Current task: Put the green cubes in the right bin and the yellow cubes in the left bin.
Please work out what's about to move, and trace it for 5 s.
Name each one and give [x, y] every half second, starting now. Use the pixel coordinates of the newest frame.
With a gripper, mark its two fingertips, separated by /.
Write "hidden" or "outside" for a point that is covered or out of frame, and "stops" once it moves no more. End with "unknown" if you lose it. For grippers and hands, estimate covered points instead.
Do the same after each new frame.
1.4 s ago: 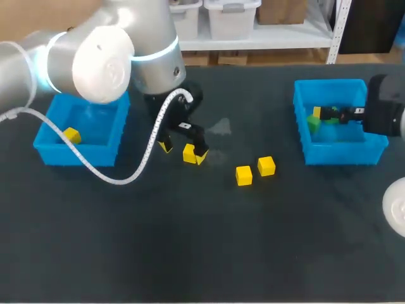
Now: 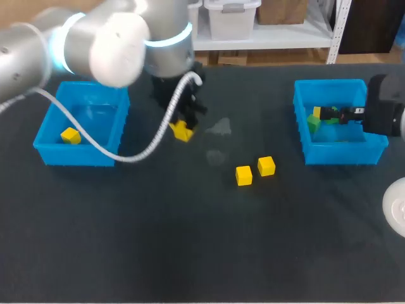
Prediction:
yellow cube: [182, 130] [149, 138] [116, 146] [96, 151] stops
yellow cube: [244, 175] [244, 175] [244, 175] [244, 175] [244, 175] [244, 175] [244, 175] [243, 172] [218, 134] [170, 96] [117, 95]
robot's left gripper: [179, 132]/[189, 136] [103, 105]/[116, 107] [90, 113]/[118, 115] [151, 117]/[181, 125] [206, 127]/[225, 146] [238, 149]/[243, 174] [240, 159]/[244, 184] [236, 166]/[240, 186] [228, 151]/[233, 161] [167, 88]/[176, 94] [103, 96]/[115, 99]

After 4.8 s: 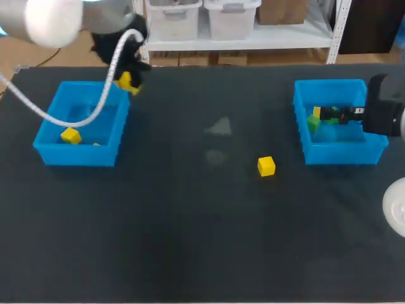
yellow cube: [126, 81] [103, 116] [109, 122] [109, 122] [109, 122] [109, 122] [109, 122] [109, 122] hidden hidden [109, 122]
yellow cube: [266, 166] [266, 166] [266, 166] [266, 166] [266, 166] [266, 166] [266, 166] [266, 166] [265, 160] [245, 133] [186, 101]
robot's left gripper: [123, 88]/[134, 92] [90, 104]/[106, 106] [124, 95]/[157, 106] [207, 116]/[233, 136] [235, 138]/[248, 163] [246, 143]/[256, 167] [249, 142]/[260, 166] [253, 150]/[264, 176] [255, 151]/[267, 173] [252, 143]/[258, 151] [182, 88]/[192, 93]

